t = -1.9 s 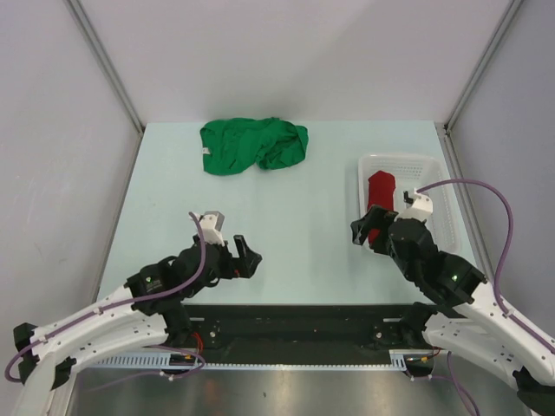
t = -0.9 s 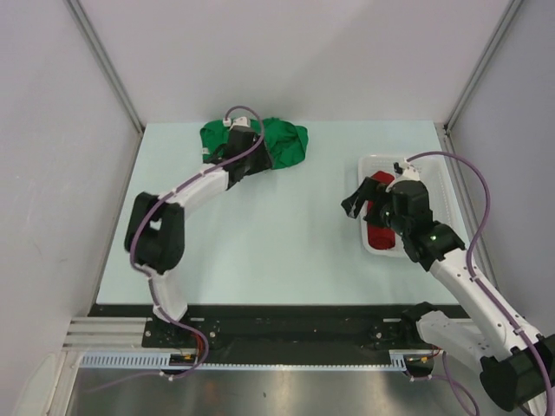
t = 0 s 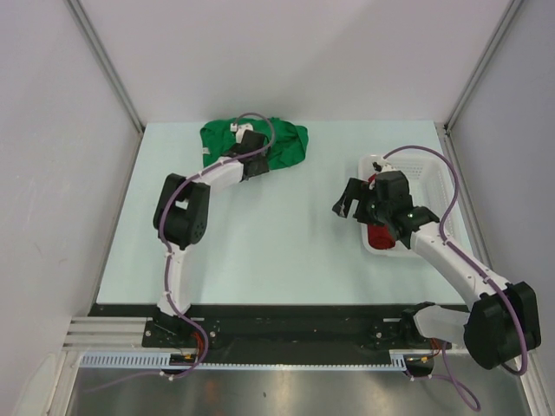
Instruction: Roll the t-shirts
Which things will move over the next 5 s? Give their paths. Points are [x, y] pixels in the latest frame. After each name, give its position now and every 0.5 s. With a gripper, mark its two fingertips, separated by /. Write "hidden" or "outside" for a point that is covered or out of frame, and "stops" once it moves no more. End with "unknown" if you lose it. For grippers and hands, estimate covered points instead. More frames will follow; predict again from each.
green t-shirt: [252, 145] [261, 169] [269, 187] [272, 193] [272, 193] [262, 192] [251, 192] stops
robot's left gripper: [248, 172]/[261, 168] [270, 193]/[270, 193] [259, 210]/[274, 207] [248, 224]/[263, 219] [239, 232]/[252, 228] [228, 229]/[228, 229] [187, 220]/[195, 212] [213, 219]/[225, 214] [231, 206]/[242, 203] [239, 224]/[252, 222] [240, 227]/[242, 227]
robot's right gripper: [334, 208]/[359, 214] [331, 209]/[353, 214] [320, 217]/[343, 220] [317, 227]/[337, 228] [316, 228]/[334, 229] [314, 228]/[331, 229] [307, 207]/[324, 208] [317, 206]/[333, 208] [317, 201]/[329, 202] [317, 201]/[326, 201] [315, 197]/[319, 197]

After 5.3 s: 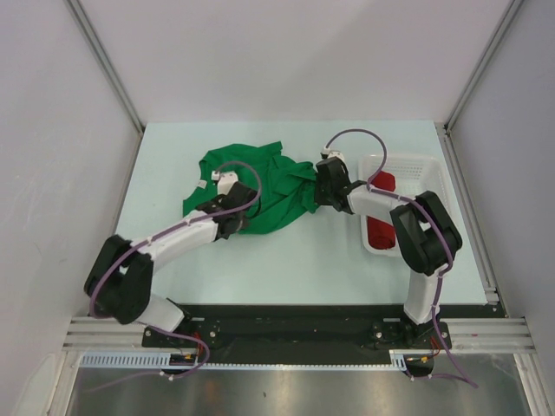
green t-shirt: [249, 191] [246, 194] [248, 198] [247, 198] [245, 197] [244, 196] [240, 196] [250, 204] [244, 151] [253, 171] [262, 190]
robot's left gripper: [235, 222]/[235, 222] [220, 248]/[220, 248] [212, 255]/[212, 255] [196, 242]/[196, 242] [196, 243]/[196, 243] [188, 227]/[188, 227] [116, 178]/[116, 178] [134, 106]/[134, 106] outside [162, 146]/[162, 146] [186, 244]/[198, 232]
robot's right gripper: [317, 198]/[317, 198] [311, 207]/[311, 207] [343, 218]/[343, 218] [313, 223]/[327, 223] [308, 227]/[320, 226] [323, 219]/[323, 219] [382, 150]/[382, 150] [355, 107]/[355, 107] [333, 34]/[333, 34] [340, 142]/[340, 142] [351, 225]/[351, 225]

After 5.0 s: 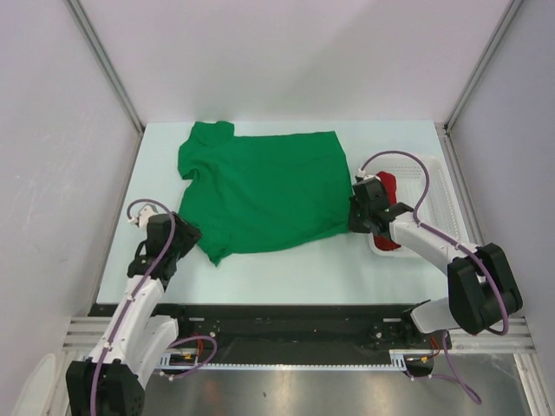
robot's left gripper: [184, 243]/[196, 230] [168, 230]/[179, 219] [174, 227]/[185, 219] [167, 233]/[178, 222] [178, 249]/[186, 236] [176, 243]/[183, 229] [181, 243]/[182, 242] [216, 220]/[216, 220] [226, 243]/[226, 243] [243, 232]/[253, 231] [198, 230]/[204, 224]

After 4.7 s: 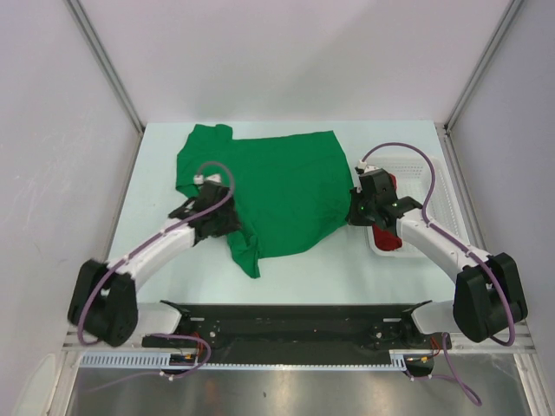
green t-shirt: [266, 190] [266, 190] [266, 190] [266, 190] [265, 190] [262, 194] [256, 200] [253, 201] [247, 200] [240, 189] [238, 186]
robot's left gripper: [229, 228]/[239, 225] [194, 237]/[201, 229] [200, 228]/[206, 222] [198, 215]/[204, 210] [203, 210]/[203, 210] [170, 223]/[170, 223] [174, 225]/[186, 216] [168, 200]/[179, 191] [170, 174]/[170, 174] [156, 154]/[157, 152] [165, 163]/[178, 152]
robot's right gripper: [348, 219]/[348, 219] [348, 219]/[348, 219] [348, 220]/[348, 220] [348, 220]/[348, 220] [347, 220]/[347, 220] [347, 220]/[347, 220] [346, 222]/[346, 222] [332, 215]/[332, 215] [327, 208]/[327, 208] [329, 209]/[329, 209] [327, 214]/[327, 214]

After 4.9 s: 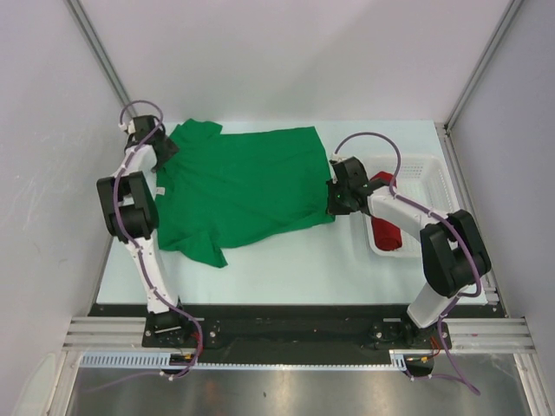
robot's left gripper: [161, 165]/[174, 153] [177, 200]/[190, 191] [188, 236]/[201, 227] [198, 233]/[210, 224] [201, 236]/[213, 227] [198, 240]/[207, 233] [193, 247]/[196, 245] [180, 268]/[180, 268] [183, 255]/[193, 243] [194, 238]/[206, 226] [194, 246]/[202, 237]
robot's right gripper: [328, 212]/[328, 212] [330, 216]/[330, 216] [326, 219]/[326, 219] [325, 220]/[325, 220] [323, 221]/[323, 221] [322, 223]/[322, 223] [323, 223]/[323, 223] [333, 227]/[333, 227] [339, 227]/[339, 227] stops

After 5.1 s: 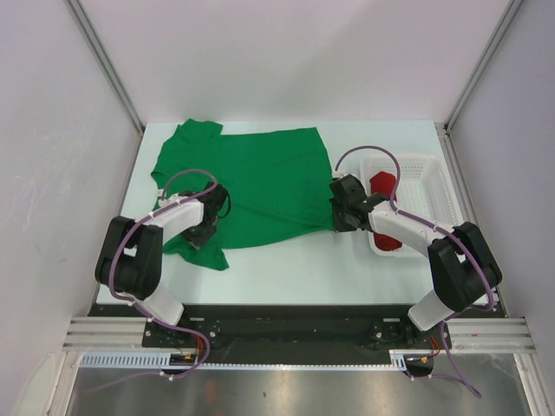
green t-shirt: [239, 189] [239, 190] [240, 193] [240, 193] [242, 192] [246, 186] [246, 181] stops
robot's left gripper: [194, 247]/[200, 240] [188, 255]/[188, 255] [175, 272]/[175, 272] [156, 264]/[156, 264] [161, 242]/[161, 242] [164, 203]/[164, 203] [169, 194]/[169, 194] [166, 180]/[166, 180] [166, 178]/[166, 178] [167, 177]/[167, 177] [154, 183]/[173, 165]
robot's right gripper: [339, 228]/[339, 228] [340, 227]/[340, 227] [345, 233]/[345, 233] [346, 233]/[346, 233] [342, 226]/[342, 226] [334, 201]/[334, 201] [335, 193]/[335, 193] [336, 194]/[336, 194] [336, 191]/[336, 191] [334, 186]/[334, 186] [327, 185]/[343, 186]

